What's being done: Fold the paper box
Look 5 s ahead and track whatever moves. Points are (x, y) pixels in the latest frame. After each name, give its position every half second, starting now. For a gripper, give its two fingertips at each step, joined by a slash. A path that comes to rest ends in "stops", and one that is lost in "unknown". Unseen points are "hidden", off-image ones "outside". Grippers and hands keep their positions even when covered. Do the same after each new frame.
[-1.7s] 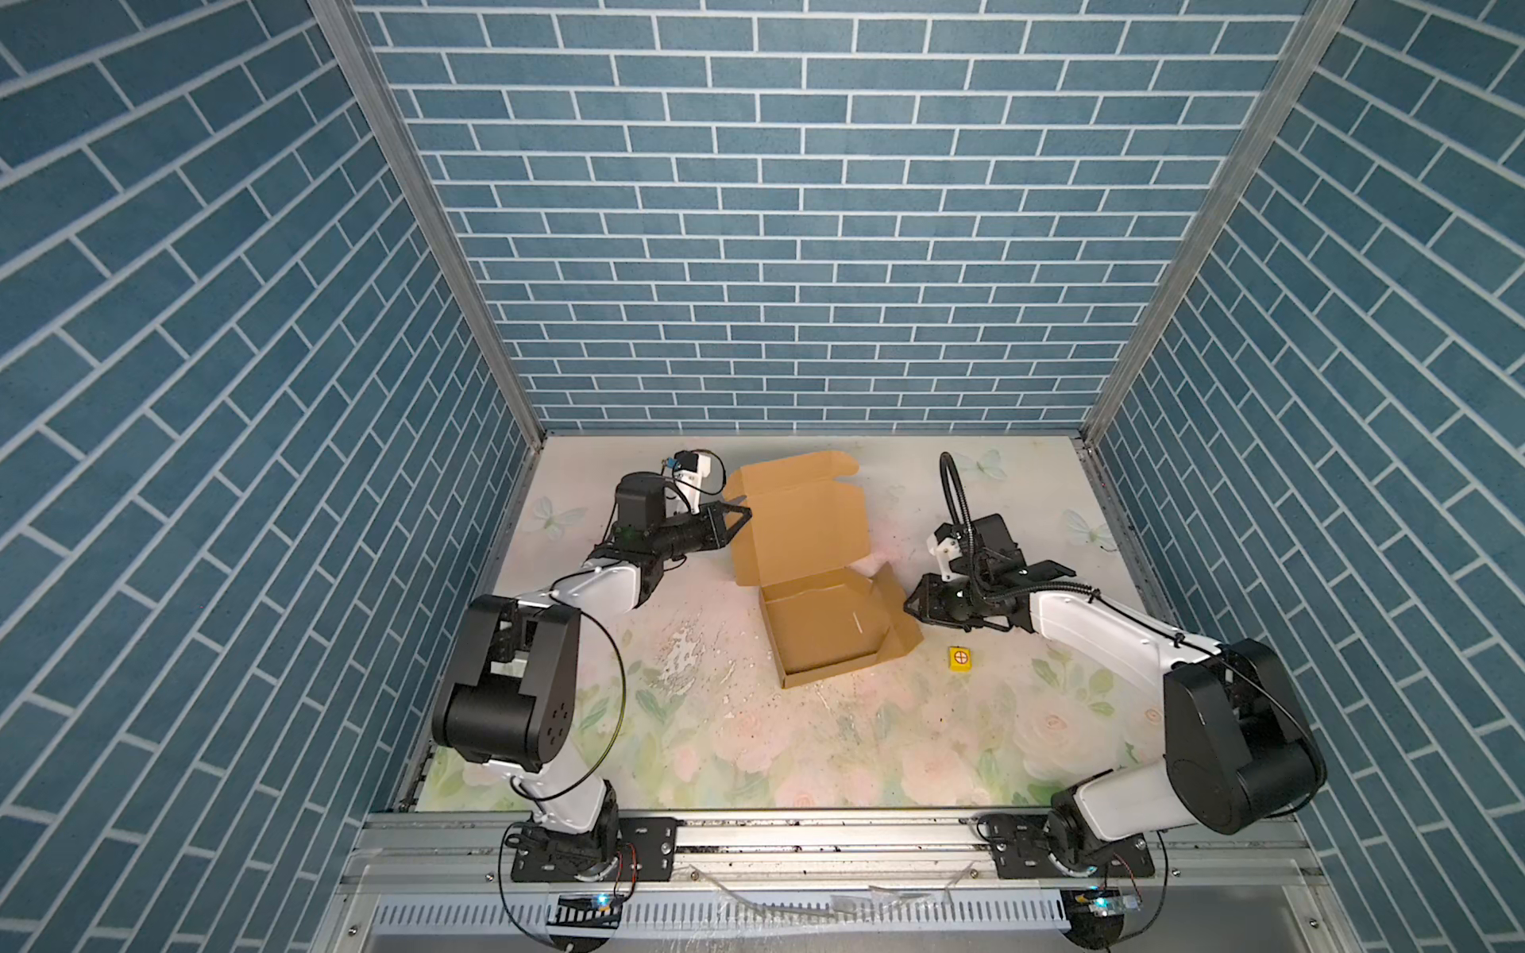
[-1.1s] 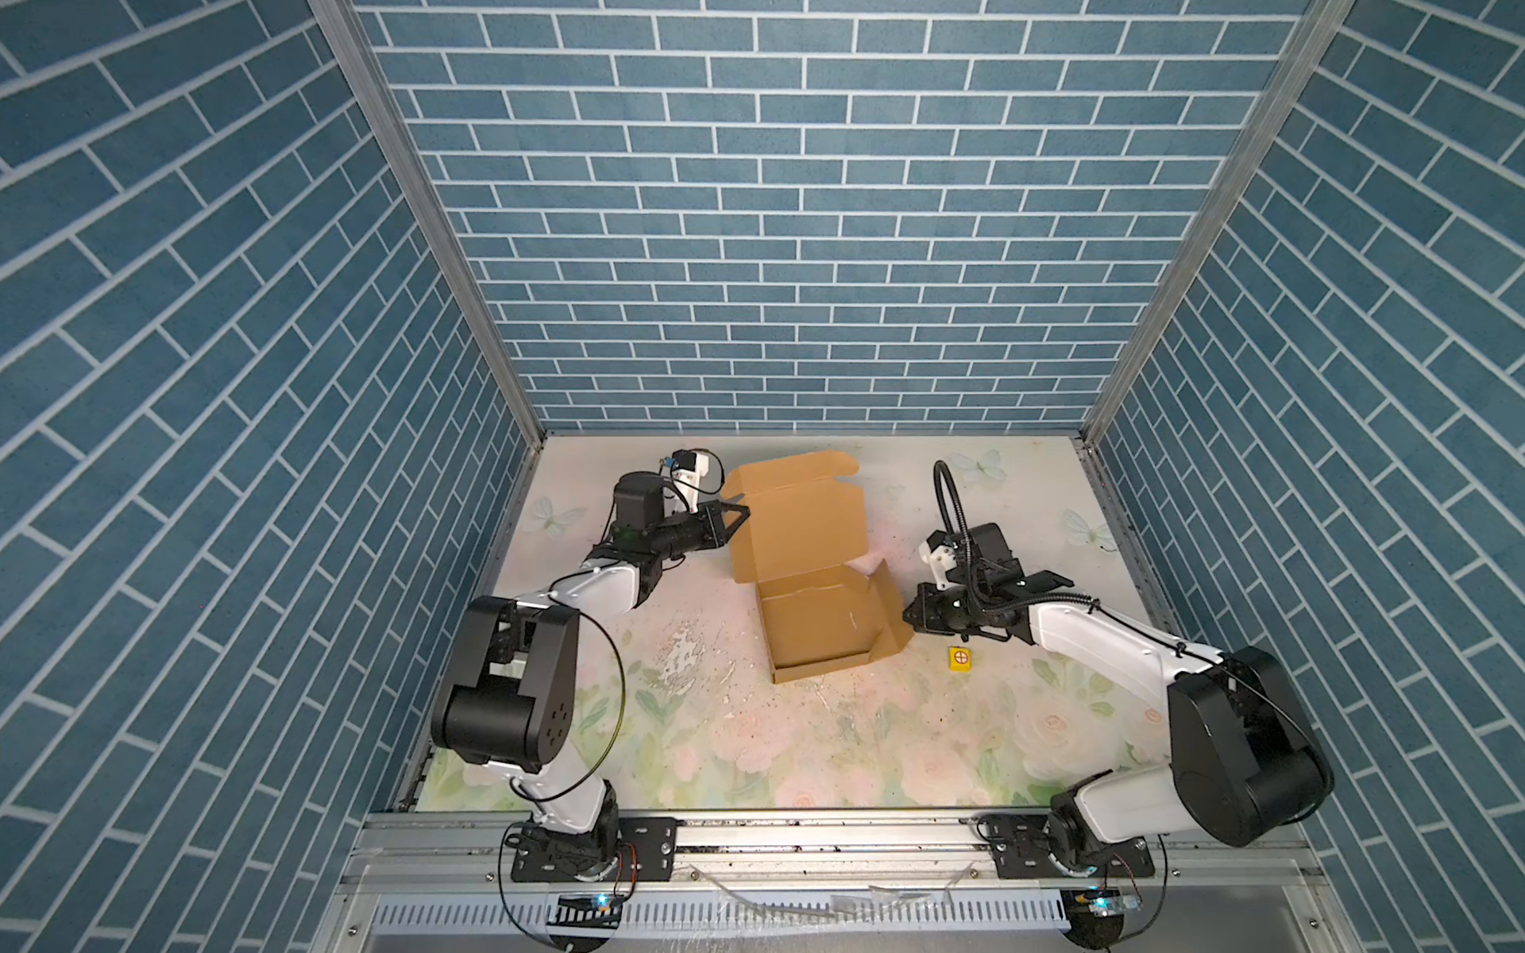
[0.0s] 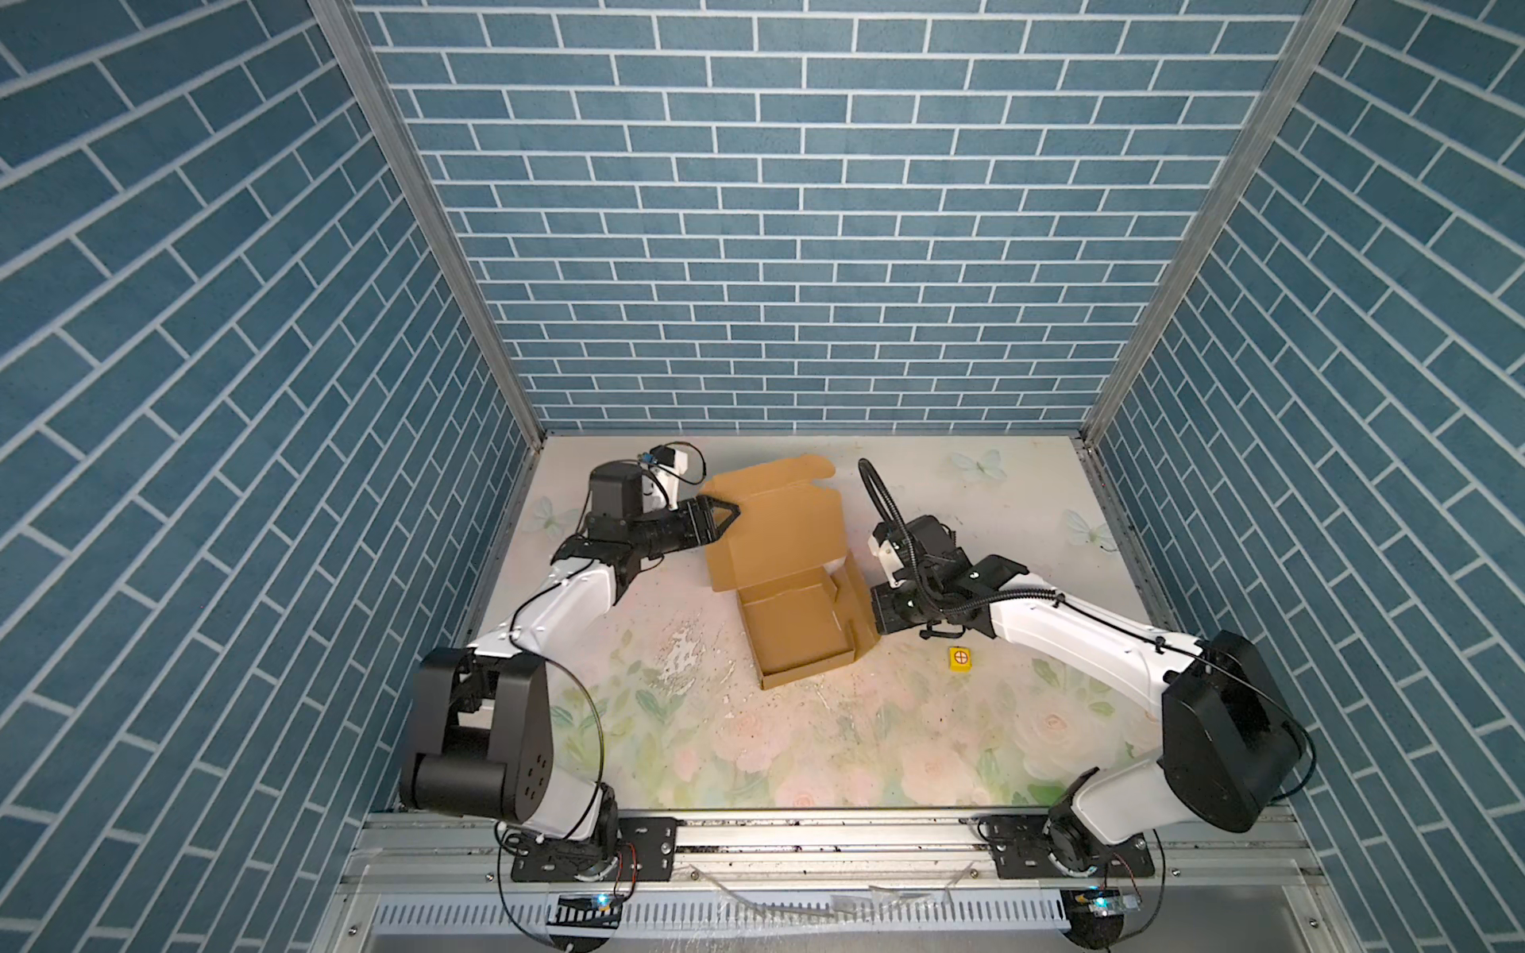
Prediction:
brown cardboard box: (786, 569) (776, 566) (764, 568) (752, 573) (743, 578) (735, 584) stops
left gripper: (739, 507)/(739, 512) (744, 534)/(728, 552) (778, 553)/(756, 574) (801, 545)/(785, 568) (805, 542)/(792, 565) (804, 548)/(793, 568) (802, 550)/(792, 569) (796, 556)/(787, 572) (791, 570)/(783, 581) stops
right gripper: (872, 610)/(877, 622) (865, 605)/(870, 616) (848, 604)/(855, 618) (833, 608)/(840, 623) (824, 611)/(832, 626) (816, 614)/(825, 628) (813, 615)/(822, 629) (813, 615)/(822, 629) (821, 588)/(826, 599) (816, 583)/(818, 591) (808, 592)/(811, 601)

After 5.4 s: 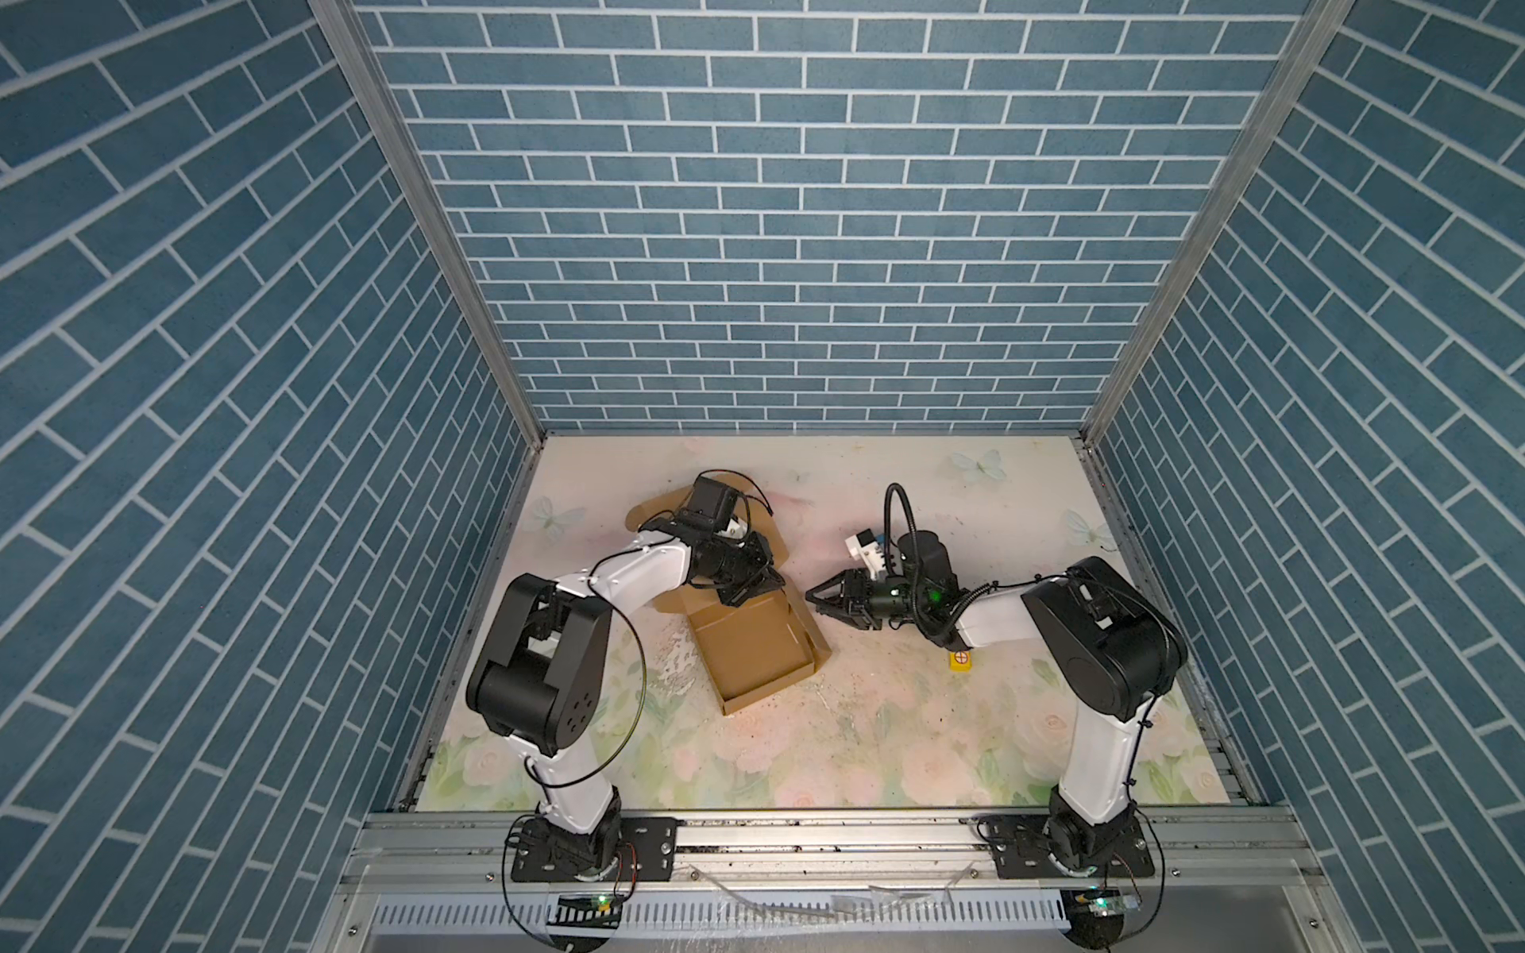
brown cardboard box: (734, 591) (731, 591) (728, 590) (727, 588) (727, 588) (728, 588) (731, 587) (740, 582) (754, 575) stops
left gripper: (784, 579)/(777, 588) (784, 578)/(775, 588) (783, 574)/(772, 587) (722, 554)/(709, 572) (644, 537)/(632, 559) (665, 538)/(653, 556) (678, 532)/(668, 549) (676, 527)/(669, 542) (692, 520)/(688, 529) stops
right gripper: (805, 593)/(810, 605) (801, 601)/(811, 614) (798, 608)/(812, 623) (796, 608)/(809, 624) (793, 608)/(808, 624) (792, 606)/(807, 622) (791, 604)/(805, 619) (793, 603)/(807, 618) (799, 607)/(812, 620) (804, 616)/(813, 626) (817, 622)/(822, 634)

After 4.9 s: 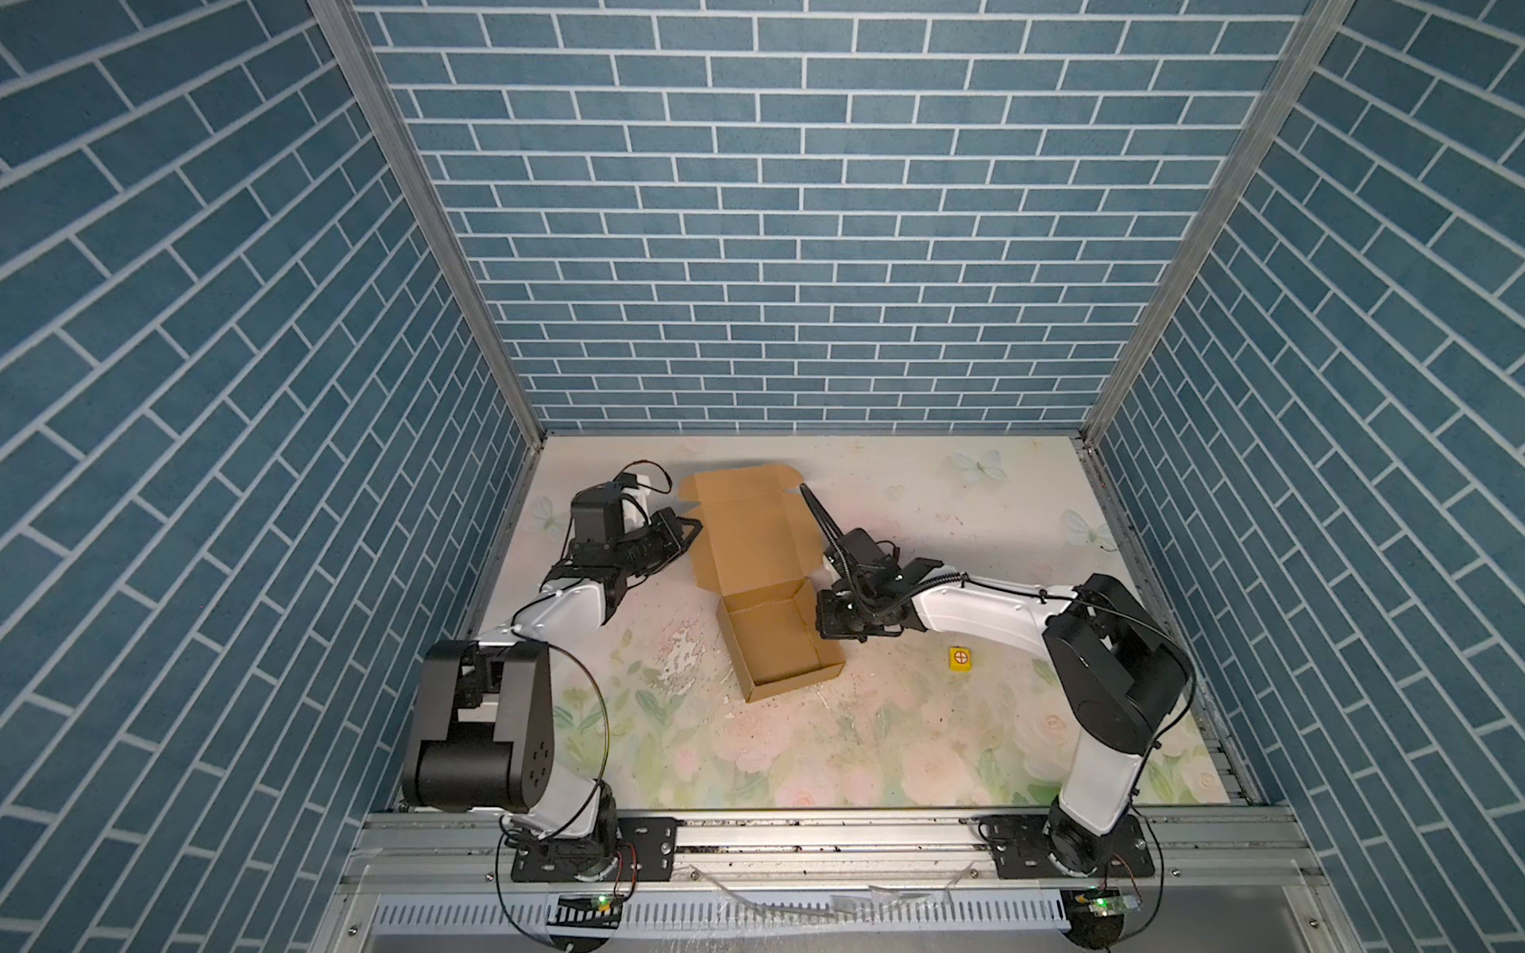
brown cardboard box: (765, 579) (768, 576) (770, 573) (773, 572) (774, 574) (774, 572) (776, 564) (778, 556) (791, 548) (806, 542) (811, 545)
left gripper: (701, 522)/(698, 529) (707, 518)/(704, 525) (713, 514)/(709, 522) (717, 512)/(712, 519) (717, 512)/(712, 519) (717, 515)/(715, 522) (719, 512)/(717, 519) (721, 509)/(719, 516) (735, 495)/(732, 502) (752, 481)/(750, 488) (758, 491)/(756, 498)
right gripper: (817, 622)/(822, 634) (814, 625)/(819, 636) (812, 627)/(817, 637) (811, 629)/(816, 639) (813, 629)/(817, 641) (820, 636)/(824, 648) (819, 624)/(823, 636) (818, 612)/(823, 624) (852, 582)/(858, 597) (904, 566)/(910, 586) (935, 614)/(939, 637)

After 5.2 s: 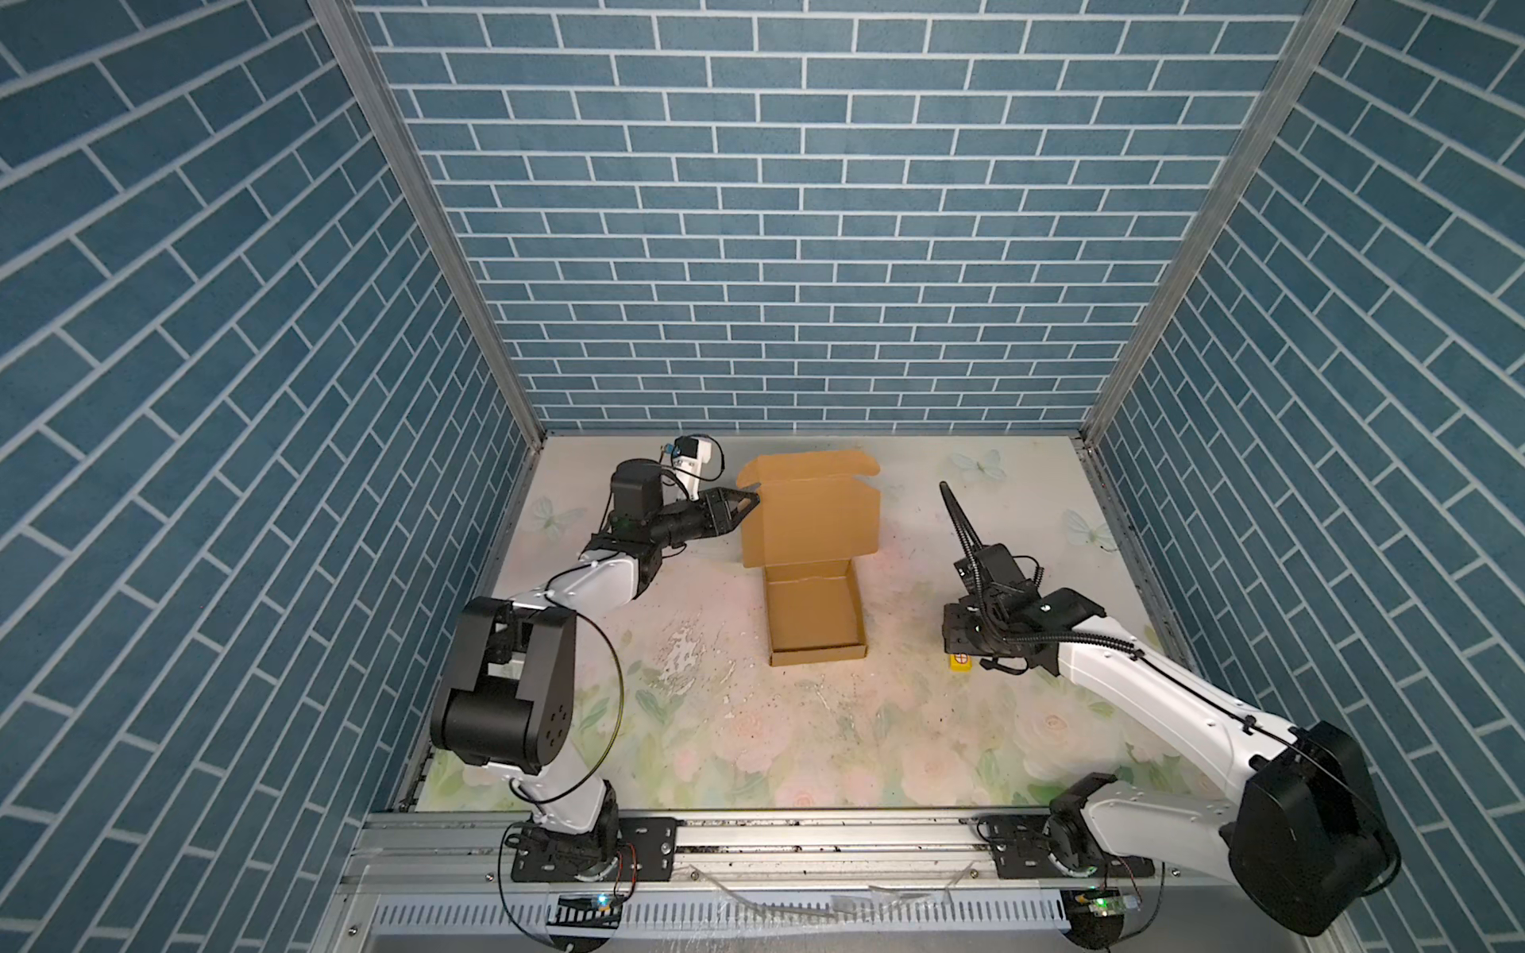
small yellow block: (960, 658) hidden hidden hidden hidden hidden hidden hidden hidden (829, 584) (828, 584)
right gripper: (946, 631)/(948, 655) (937, 646)/(939, 667) (943, 651)/(947, 668) (947, 652)/(952, 666) (924, 626)/(929, 640) (851, 576)/(856, 590) (828, 584)/(833, 598) (816, 583)/(822, 601) (843, 549)/(851, 570) (873, 510)/(885, 527) (861, 509)/(877, 526)

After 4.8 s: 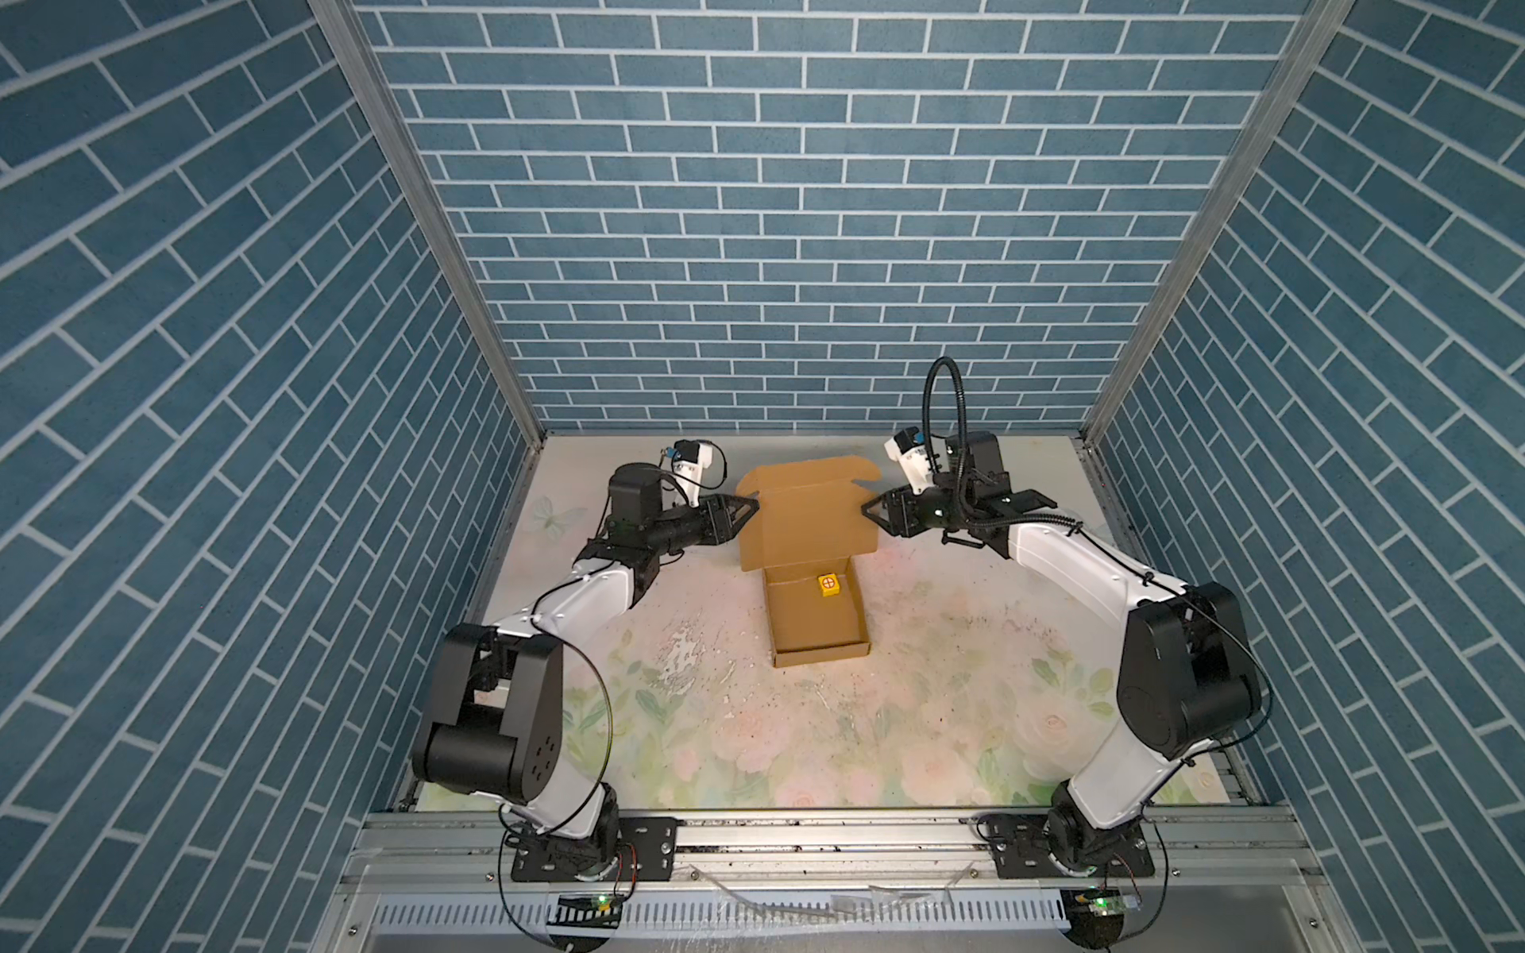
brown cardboard box: (813, 555) (808, 555) (808, 555) (808, 558) (801, 569) (793, 581) (793, 584) (798, 591) (794, 580) (789, 585) (781, 596)
small yellow block: (829, 584) (827, 584) (827, 584) (827, 584) (820, 593) (813, 605) stops
left gripper: (760, 500)/(758, 507) (753, 519)/(751, 527) (746, 522)/(743, 527) (743, 510)/(741, 517) (746, 515)/(743, 522) (741, 522)/(739, 529) (732, 529)/(729, 536) (758, 519)/(753, 527) (770, 507)/(765, 514) (766, 517)/(762, 524) (755, 533)/(752, 540)
right gripper: (860, 507)/(877, 524) (863, 512)/(877, 529) (886, 486)/(901, 503) (863, 500)/(874, 517) (858, 512)/(865, 529) (851, 522)/(863, 546) (853, 524)/(865, 550) (863, 536)/(877, 567) (867, 556)/(872, 579) (862, 575)/(857, 593) (856, 588)/(844, 605)

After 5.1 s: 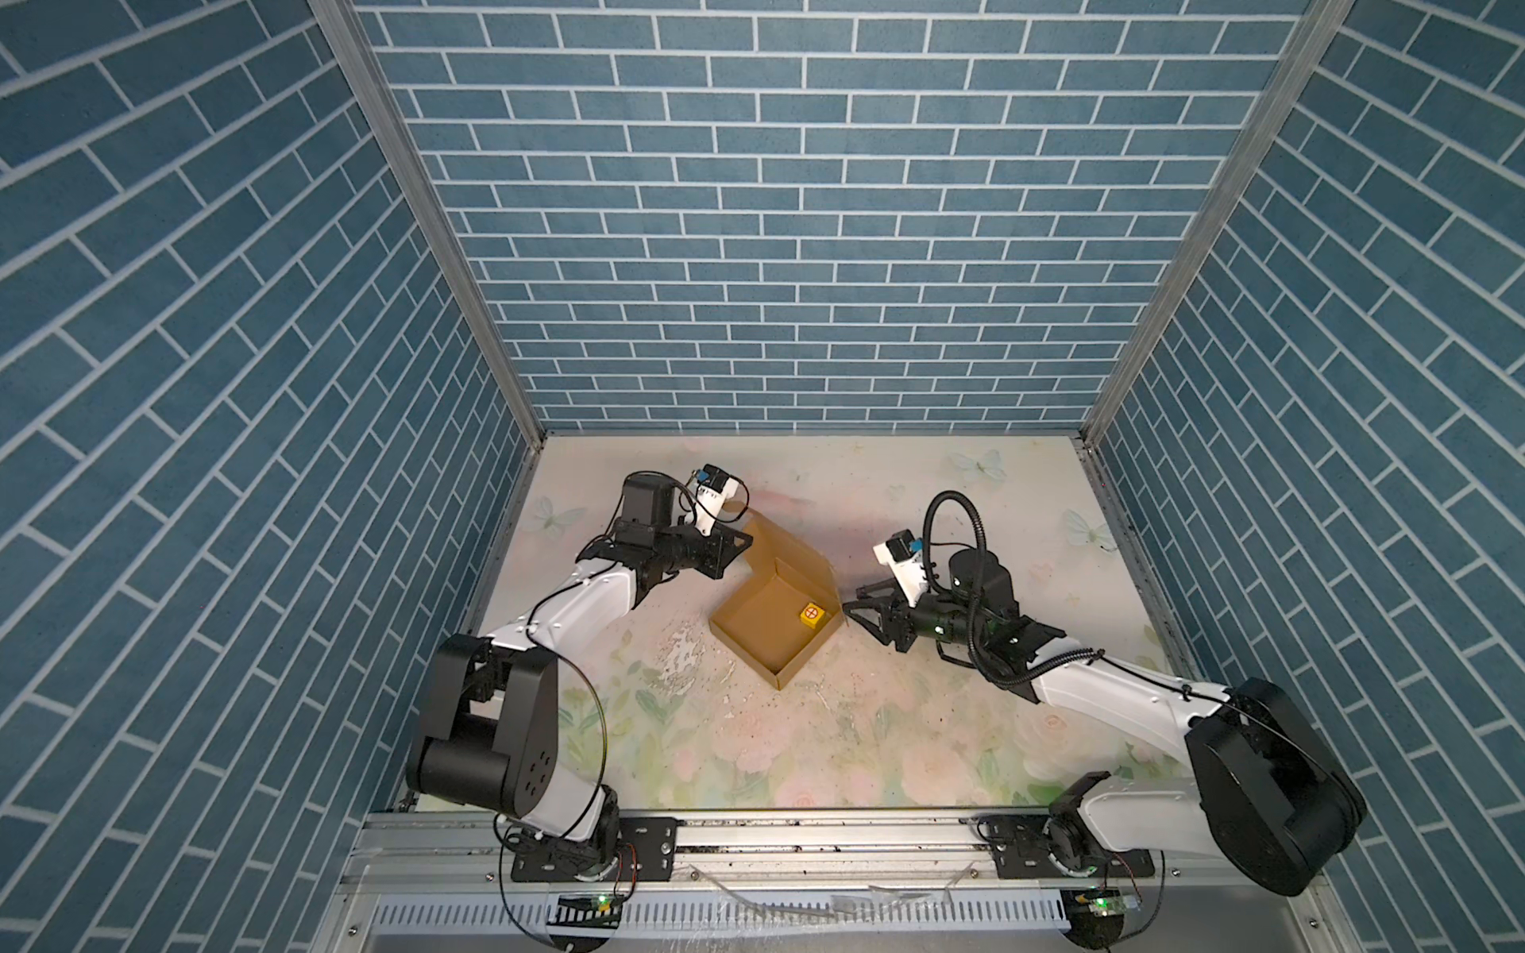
brown cardboard box: (779, 598) (786, 590) (795, 582) (804, 579) (805, 579) (798, 583) (782, 592) (772, 597) (770, 598) (765, 603) (761, 609)
small yellow block: (813, 615) (813, 611) (813, 609) (818, 614) (820, 615) (813, 623) (796, 633) (787, 639) stops
right gripper: (855, 591)/(841, 608) (859, 590)/(846, 608) (874, 581)/(861, 600) (902, 567)/(895, 578) (894, 556)/(890, 566) (876, 557)/(873, 571) (857, 568)/(854, 588) (845, 582)/(839, 605) (836, 593)/(822, 617) (831, 598)/(816, 620) (825, 602)/(809, 624)

